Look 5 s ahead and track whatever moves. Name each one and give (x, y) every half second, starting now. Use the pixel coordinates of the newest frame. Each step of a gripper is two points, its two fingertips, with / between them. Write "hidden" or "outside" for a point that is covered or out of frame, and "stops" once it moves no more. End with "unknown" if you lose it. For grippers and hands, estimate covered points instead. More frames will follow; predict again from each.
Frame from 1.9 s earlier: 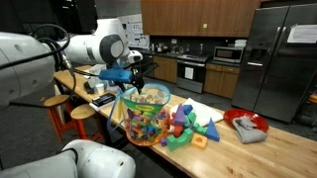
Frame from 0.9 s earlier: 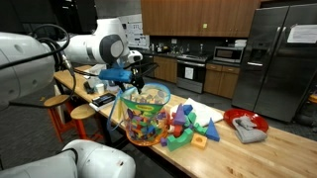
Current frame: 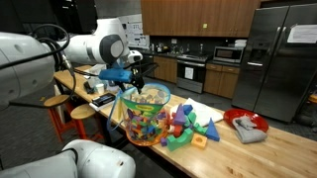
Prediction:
gripper: (140, 93)/(125, 92) (140, 93)/(125, 92) (140, 93)/(125, 92) (153, 90)/(138, 92) (185, 86)/(167, 87) (185, 86)/(167, 87) (185, 86)/(167, 87) (185, 86)/(167, 87) (185, 86)/(167, 87) (188, 82)/(169, 85) (192, 82)/(174, 85)

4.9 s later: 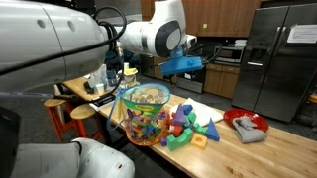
clear bag of toy blocks: (146, 115) (146, 115) (146, 115) (146, 115) (146, 115) (146, 115) (145, 116) (145, 116) (142, 111) (136, 103) (138, 99)
gripper: (191, 82)/(173, 84) (192, 82)/(174, 85) (192, 82)/(174, 85) (192, 82)/(174, 85) (184, 80)/(167, 83) (176, 93)/(159, 95) (171, 110)/(155, 110) (161, 112)/(152, 113) (155, 98)/(155, 98) (152, 86)/(152, 86) (148, 80)/(148, 80)

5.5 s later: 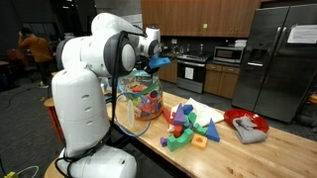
clear bag of toy blocks: (140, 96) (142, 96) (144, 97) (141, 99) (138, 101) stops
gripper: (152, 77)/(152, 77) (154, 78)/(153, 78) (159, 80)/(159, 80) (156, 84)/(155, 84) (153, 85)/(149, 86) (153, 86)/(149, 86) (153, 86)/(149, 86) (162, 82)/(155, 83) (175, 82)/(165, 84) stops

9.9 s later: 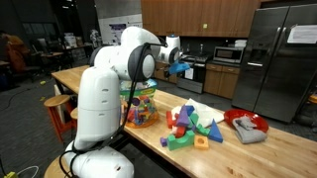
gripper: (179, 78)/(168, 81) (181, 83)/(170, 85) (181, 85)/(169, 86) (181, 86)/(169, 86) (183, 91)/(170, 91) (180, 103)/(167, 102) stops

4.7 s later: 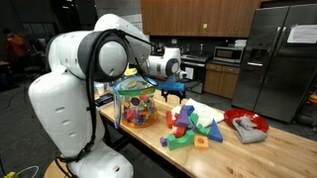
gripper: (180, 103)/(167, 102) (180, 103)/(167, 102) (180, 103)/(167, 102) (178, 101)/(165, 100) (183, 103)/(170, 102) (188, 110)/(174, 109) (188, 113)/(174, 112) (188, 115)/(175, 115) (187, 117)/(177, 116) stops

